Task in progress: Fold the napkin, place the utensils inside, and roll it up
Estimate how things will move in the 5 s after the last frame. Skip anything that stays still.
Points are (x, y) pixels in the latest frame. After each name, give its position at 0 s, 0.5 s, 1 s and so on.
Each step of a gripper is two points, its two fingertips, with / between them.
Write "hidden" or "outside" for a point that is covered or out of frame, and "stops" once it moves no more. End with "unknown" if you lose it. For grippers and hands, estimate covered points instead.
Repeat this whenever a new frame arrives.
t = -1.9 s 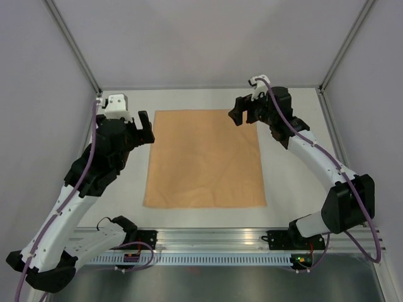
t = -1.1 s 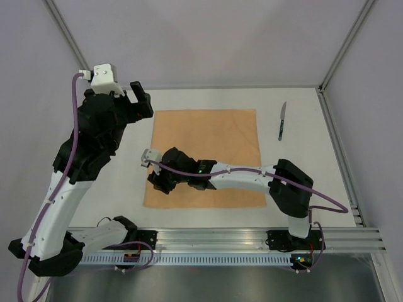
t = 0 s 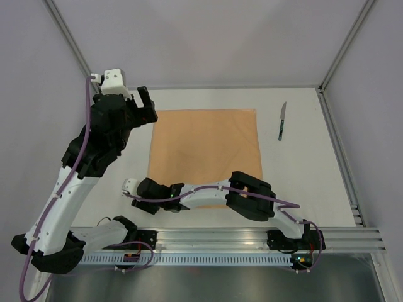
orange cloth napkin: (205, 159) (205, 159) (205, 159) (204, 159) (207, 157) (214, 152) (221, 147) (223, 146) (225, 144) stops
robot's left gripper: (126, 107)/(152, 102) (124, 110)/(151, 105) (122, 110)/(148, 105) (121, 110)/(148, 105) (122, 110)/(149, 105) (126, 109)/(152, 104) (128, 110)/(154, 106) (130, 110)/(155, 106) (132, 111)/(157, 107) (132, 110)/(158, 106) (135, 111)/(160, 107)
robot's right gripper: (144, 207)/(147, 199) (144, 203)/(145, 201) (142, 201)/(142, 201) (138, 195)/(138, 195) (161, 157)/(161, 157) (199, 131)/(199, 131) (224, 118)/(224, 118) (235, 114)/(235, 114) (241, 113)/(241, 113) (243, 109)/(243, 109) (247, 107)/(247, 107)

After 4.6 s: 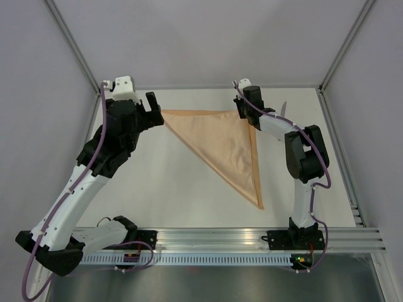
green-handled knife: (282, 121) (282, 121) (282, 121) (282, 121) (282, 121) (282, 121) (282, 121) (283, 121) (284, 121) (275, 120) (254, 123)
robot's left gripper: (133, 110)/(158, 106) (135, 111)/(160, 106) (135, 110)/(160, 106) (137, 110)/(162, 107) (138, 112)/(163, 108) (139, 120)/(163, 117) stops
robot's right gripper: (243, 108)/(243, 108) (247, 106)/(247, 106) (250, 103)/(250, 103) (252, 105)/(252, 105) (250, 108)/(257, 106) (269, 113)/(278, 112) (276, 122)/(285, 122) (283, 126)/(290, 127) (286, 126)/(286, 126) (284, 127)/(284, 127) (259, 125)/(259, 125)

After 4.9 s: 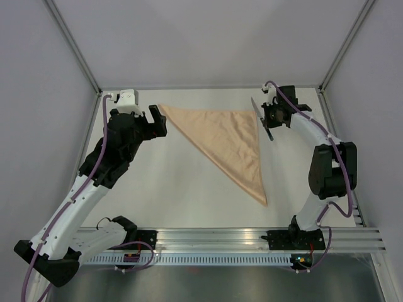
green-handled knife: (262, 119) (218, 140) (206, 145) (206, 147) stops
robot's left gripper: (140, 119)/(164, 117) (138, 120)/(162, 117) (137, 120)/(161, 117) (137, 120)/(161, 117) (137, 120)/(161, 117) (137, 120)/(160, 117) (136, 120)/(160, 117) (135, 120)/(159, 117) (140, 116)/(163, 113) (191, 140)/(211, 151) (230, 180)/(239, 201)
robot's right gripper: (265, 124)/(265, 124) (223, 144)/(223, 144) (211, 149)/(211, 149) (211, 151)/(211, 151) (210, 151)/(210, 151) (210, 151)/(210, 151) (210, 151)/(210, 151) (209, 153)/(211, 151) (209, 152)/(214, 148) (258, 102)/(264, 102) (287, 107)/(292, 108)

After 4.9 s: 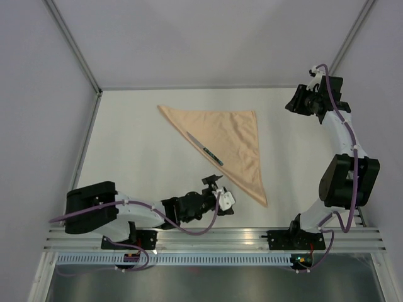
orange cloth napkin: (227, 142) (227, 142) (227, 142) (227, 142) (227, 142) (226, 141) (225, 140) (224, 138) (221, 135) (216, 131) (215, 130)
robot's left gripper: (224, 176)/(235, 197) (253, 191)/(257, 211) (262, 198)/(264, 214) (266, 201)/(267, 213) (267, 203)/(268, 209) (268, 205)/(268, 205) (268, 195)/(268, 195) (256, 163)/(256, 163) (221, 136)/(221, 136) (196, 128)/(196, 128) (188, 126)/(188, 126)

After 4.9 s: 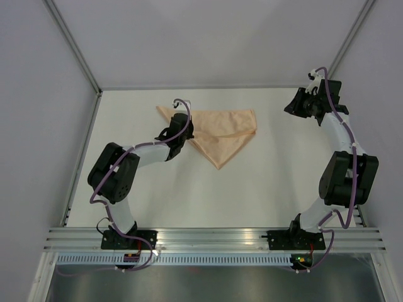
orange cloth napkin: (215, 130) (215, 130) (215, 130) (215, 130) (215, 130) (215, 130) (215, 130) (216, 130) (218, 131) (220, 132) (224, 135)
robot's left gripper: (188, 126)/(188, 126) (187, 125)/(187, 125) (188, 126)/(188, 126) (179, 127)/(186, 126) (150, 107)/(158, 103) (154, 114)/(161, 108) (157, 114)/(161, 109) (160, 110)/(161, 110) (168, 108)/(168, 108) (182, 105)/(182, 105) (210, 125)/(210, 125)
robot's right gripper: (285, 109)/(288, 110) (283, 110)/(286, 110) (282, 110)/(285, 111) (282, 110)/(284, 111) (282, 110)/(284, 111) (280, 112)/(283, 113) (280, 112)/(282, 113) (280, 112)/(282, 113) (280, 112)/(283, 113) (277, 113)/(280, 113) (273, 113)/(275, 113)

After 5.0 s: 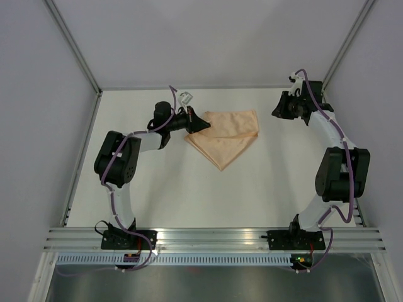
robot's left gripper: (210, 125)/(210, 125) (219, 146)/(219, 146) (219, 154)/(219, 154) (218, 157)/(218, 157) (217, 155)/(218, 156) (215, 156)/(216, 157) (221, 141)/(223, 143) (218, 152)/(220, 153) (218, 155)/(219, 156) (217, 156)/(219, 158) (205, 122)/(208, 123)
robot's right gripper: (273, 113)/(275, 113) (267, 115)/(269, 115) (258, 120)/(260, 120) (255, 122)/(257, 122) (253, 123)/(255, 122) (248, 123)/(250, 122) (246, 125)/(248, 125) (244, 126)/(246, 125) (244, 126)/(246, 126) (244, 127)/(246, 126) (240, 128)/(242, 127)

